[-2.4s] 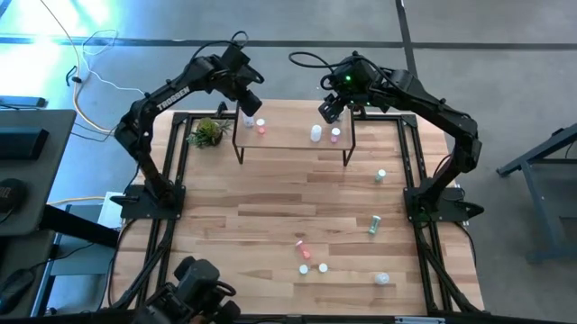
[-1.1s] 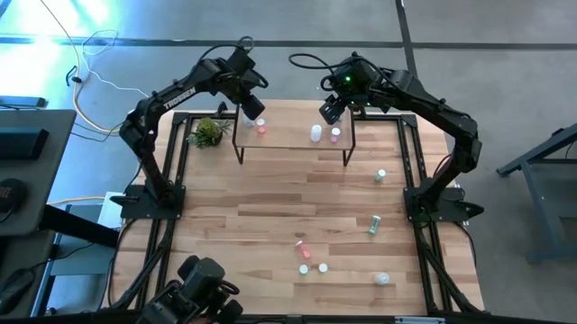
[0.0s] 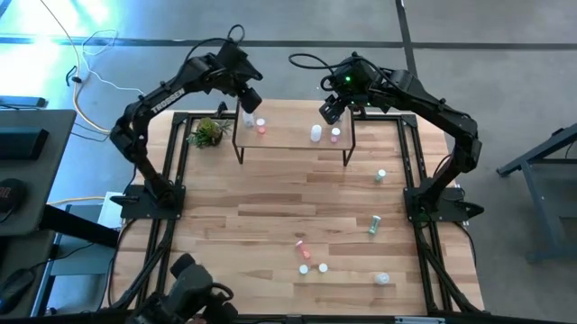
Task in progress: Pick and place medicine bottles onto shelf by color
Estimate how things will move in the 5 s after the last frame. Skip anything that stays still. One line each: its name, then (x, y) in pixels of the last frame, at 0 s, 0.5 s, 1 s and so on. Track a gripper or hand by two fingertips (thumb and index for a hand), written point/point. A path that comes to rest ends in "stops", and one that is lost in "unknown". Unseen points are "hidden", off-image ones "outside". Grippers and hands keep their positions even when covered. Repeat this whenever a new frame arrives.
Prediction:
robot's left gripper: (247, 88)/(255, 96) (249, 106)/(254, 115) (261, 134)/(263, 143) (266, 145)/(268, 155) (271, 157)/(273, 167) (271, 161)/(273, 173) (272, 161)/(272, 173) (271, 157)/(272, 169) (270, 152)/(272, 163) (268, 145)/(270, 155) (263, 129)/(266, 140)
robot's right gripper: (326, 101)/(335, 93) (332, 118)/(340, 110) (344, 141)/(352, 131) (363, 167)/(371, 158) (372, 170)/(382, 165) (374, 170)/(387, 167) (378, 172)/(391, 171) (377, 171)/(389, 172) (377, 174)/(388, 175) (378, 174)/(383, 174) (376, 160)/(382, 160)

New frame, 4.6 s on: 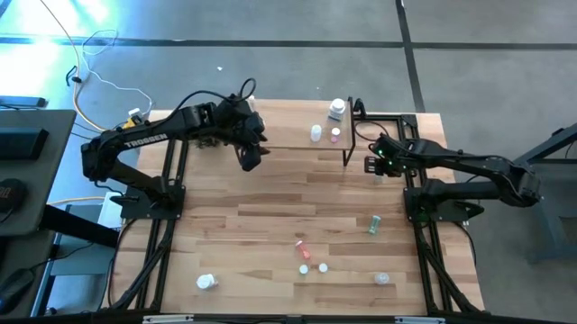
small green bottle with white cap: (379, 176) hidden hidden hidden hidden hidden (344, 124) stops
robot's left gripper: (267, 141)/(270, 152) (262, 128)/(265, 139) (261, 116)/(265, 127) (261, 114)/(264, 125) (260, 115)/(264, 126) (260, 115)/(264, 126) (260, 115)/(264, 126) (260, 115)/(264, 126) (260, 115)/(264, 126) (258, 116)/(263, 126) (251, 125)/(256, 138)
robot's right gripper: (376, 172)/(382, 172) (377, 152)/(383, 153) (385, 122)/(391, 123) (374, 105)/(380, 105) (355, 109)/(361, 108) (345, 121)/(350, 119) (342, 124)/(347, 122) (342, 126)/(347, 123) (338, 125)/(348, 121) (338, 120)/(348, 116) (344, 114)/(353, 111)

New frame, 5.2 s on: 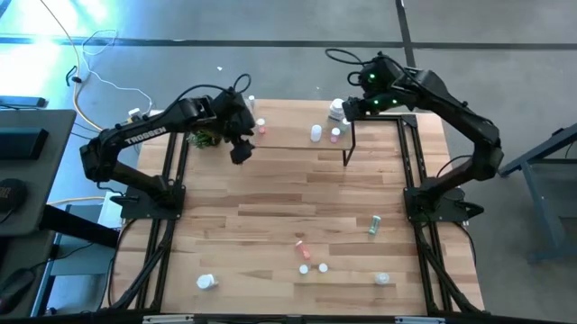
large white medicine bottle: (206, 282) (206, 282) (206, 282) (206, 282) (206, 282) (206, 282) (206, 282) (206, 282) (208, 282) (221, 272) (241, 238)
robot's left gripper: (250, 135)/(254, 148) (242, 169)/(244, 182) (233, 208)/(235, 223) (214, 237)/(217, 253) (198, 257)/(201, 273) (200, 270)/(204, 287) (201, 273)/(204, 290) (204, 272)/(208, 287) (205, 276)/(208, 286) (216, 267)/(217, 278) (237, 231)/(238, 242)
robot's right gripper: (348, 111)/(357, 108) (357, 110)/(366, 107) (362, 117)/(371, 112) stops

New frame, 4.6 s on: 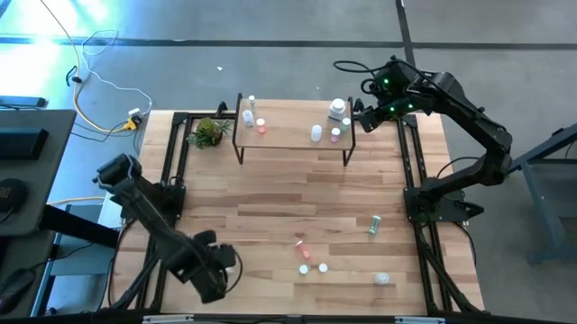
large white medicine bottle: (224, 269) (245, 230) (249, 172) (253, 114) (259, 94) (265, 100) (270, 105) stops
robot's left gripper: (220, 263)/(221, 274) (240, 221)/(241, 232) (248, 171)/(248, 182) (245, 110)/(247, 121) (256, 74)/(258, 85) (266, 90)/(266, 100) (267, 99)/(266, 108) stops

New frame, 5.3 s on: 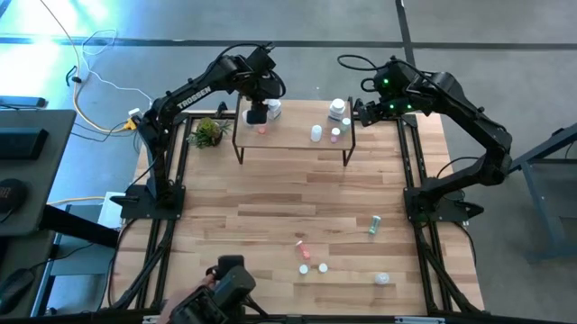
human hand: (216, 286)/(212, 275) (214, 287)/(208, 278) (219, 291)/(212, 282) (224, 295)/(217, 286) (228, 296)/(219, 288) (226, 293)/(217, 286) (223, 290)/(213, 284) (223, 289)/(215, 281) (223, 288)/(218, 279) stops

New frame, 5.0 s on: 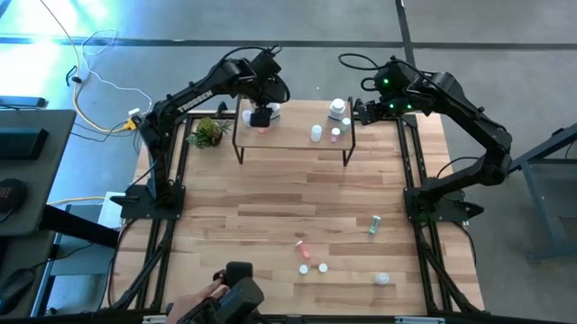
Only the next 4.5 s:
robot's left gripper: (274, 98)/(273, 112) (274, 92)/(276, 106) (276, 124)/(277, 136) (275, 155)/(275, 167) (271, 165)/(272, 178) (267, 178)/(270, 190) (264, 194)/(267, 207) (261, 202)/(265, 216) stops
robot's right gripper: (366, 114)/(377, 110) (364, 117)/(374, 113) (363, 130)/(373, 125) (364, 151)/(373, 144) (368, 170)/(377, 164) (373, 183)/(383, 180) (373, 204)/(383, 201) (373, 214)/(383, 212) (372, 215)/(382, 215) (370, 216)/(381, 217)

